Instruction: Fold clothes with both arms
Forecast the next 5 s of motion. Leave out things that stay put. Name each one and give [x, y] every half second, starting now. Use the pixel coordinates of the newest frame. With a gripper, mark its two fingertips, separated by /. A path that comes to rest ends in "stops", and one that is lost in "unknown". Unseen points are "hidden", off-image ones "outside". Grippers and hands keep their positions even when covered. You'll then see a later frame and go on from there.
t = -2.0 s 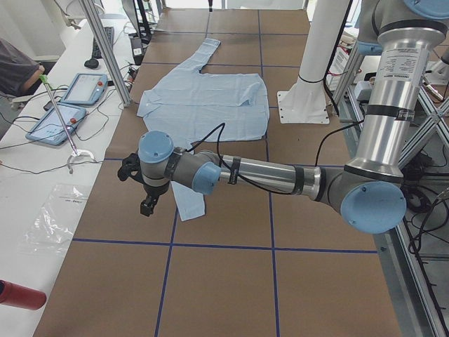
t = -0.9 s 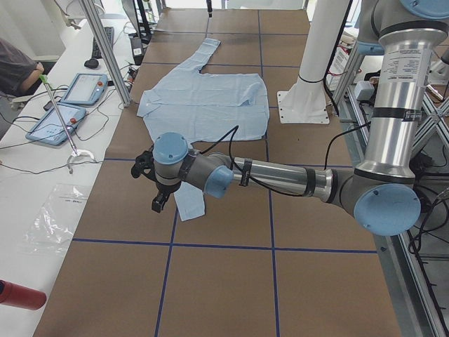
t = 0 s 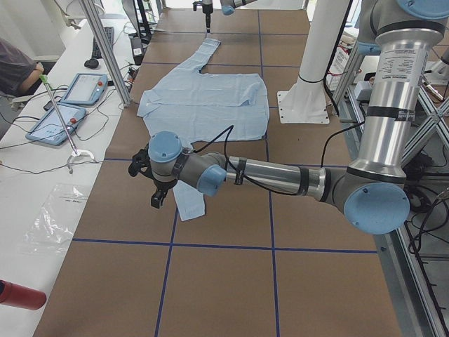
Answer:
robot's right gripper: [209, 33]/[209, 28] [208, 38]/[208, 33] [208, 41]/[208, 36] [209, 42]/[209, 37] [209, 41]/[209, 40] [204, 41]/[204, 41] [196, 59]/[196, 59] [186, 81]/[186, 81] [178, 98]/[178, 98] [179, 106]/[179, 106] [178, 110]/[184, 108]

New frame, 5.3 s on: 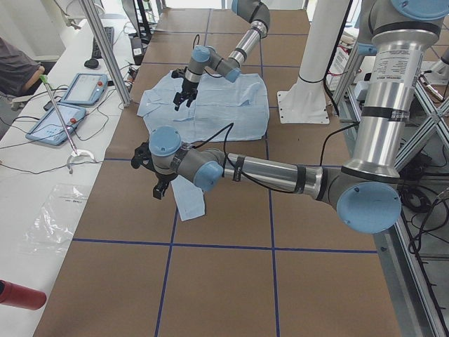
robot's left gripper: [163, 194]/[174, 173] [172, 176]/[179, 157] [182, 188]/[187, 169] [192, 209]/[194, 189] [188, 214]/[190, 194] [183, 218]/[186, 199] [181, 219]/[184, 201] [183, 222]/[185, 204] [184, 222]/[186, 208] [184, 220]/[186, 211] [183, 206]/[183, 205]
robot's right gripper: [177, 111]/[187, 108] [181, 103]/[192, 101] [194, 83]/[203, 81] [200, 72]/[208, 70] [202, 69]/[211, 67] [203, 69]/[211, 67] [203, 70]/[211, 67] [205, 72]/[213, 69] stops

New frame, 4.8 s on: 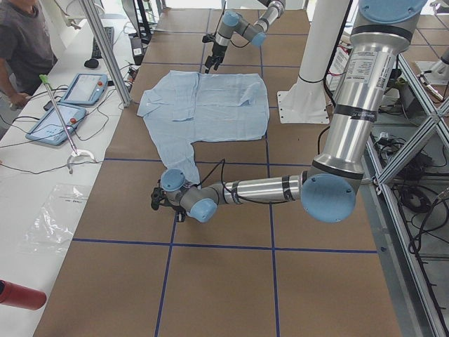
robot's left gripper: [184, 215]/[185, 212] [179, 189]/[179, 189] [185, 131]/[185, 131] [199, 87]/[199, 87] [196, 69]/[196, 68] [191, 64]/[191, 64] [192, 62]/[188, 56] [195, 71]/[188, 55] [204, 89]/[200, 72] [208, 98]/[207, 82] [208, 99]/[207, 83]
robot's right gripper: [207, 74]/[215, 71] [207, 72]/[214, 69] [206, 64]/[213, 60] [207, 53]/[213, 48] [210, 49]/[214, 44] [210, 50]/[215, 44] [210, 50]/[215, 44] [213, 54]/[218, 48] [225, 66]/[231, 62] [246, 73]/[253, 70] [253, 75]/[260, 71]

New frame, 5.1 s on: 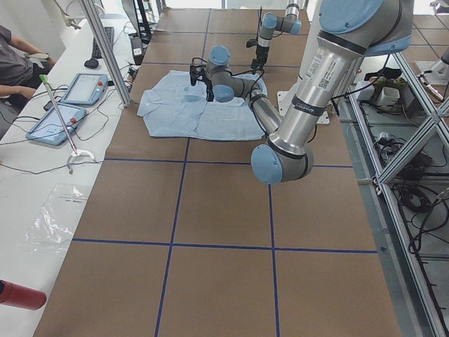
robot's left gripper: [208, 100]/[207, 83] [208, 100]/[207, 84] [208, 101]/[207, 84] [209, 102]/[208, 86] [224, 115]/[222, 99] [245, 130]/[241, 115] [258, 135]/[253, 122] [260, 138]/[256, 126] [262, 139]/[258, 129] [260, 135]/[260, 134] [263, 123]/[263, 123]

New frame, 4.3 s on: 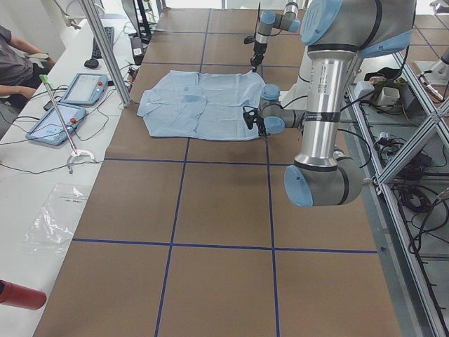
light blue long-sleeved shirt: [203, 106] [202, 104] [201, 102] [198, 101] [191, 104] [189, 104] [187, 105] stops
robot's left gripper: [260, 136]/[259, 134] [261, 129]/[261, 128] [267, 108]/[267, 108] [252, 97]/[252, 97] [214, 105]/[214, 104] [190, 109]/[190, 109] [176, 121]/[176, 121] [168, 129]/[168, 129] [165, 130]/[165, 129] stops
robot's right gripper: [254, 73]/[254, 73] [254, 72]/[254, 72] [255, 64]/[255, 64] [245, 52]/[245, 52] [222, 56]/[222, 56] [201, 54]/[201, 54] [191, 60]/[191, 60] [183, 66]/[183, 66] [180, 69]/[180, 69] stops

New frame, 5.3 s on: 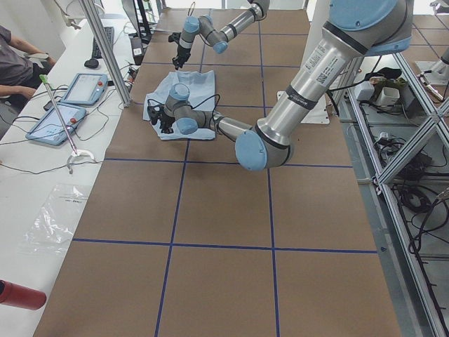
light blue long-sleeved shirt: [184, 106] [184, 106] [184, 106] [184, 106] [184, 106] [195, 103] [212, 98] [228, 94] stops
robot's left gripper: [163, 132]/[162, 129] [163, 132]/[162, 128] [163, 133]/[162, 129] [163, 134]/[162, 130] [163, 133]/[162, 130] [163, 132]/[162, 128] [165, 126]/[164, 122] [179, 118]/[178, 114] [203, 118]/[201, 112] [221, 125]/[217, 118] [225, 130]/[221, 123]
robot's right gripper: [177, 70]/[180, 68] [183, 68]/[192, 64] [198, 70]/[207, 68] [203, 74]/[213, 71] [207, 75]/[213, 74] [214, 72]/[214, 72] [238, 70]/[239, 70] [276, 71]/[278, 70] [269, 68]/[276, 63] [245, 62]/[255, 58] [239, 65]/[250, 61]

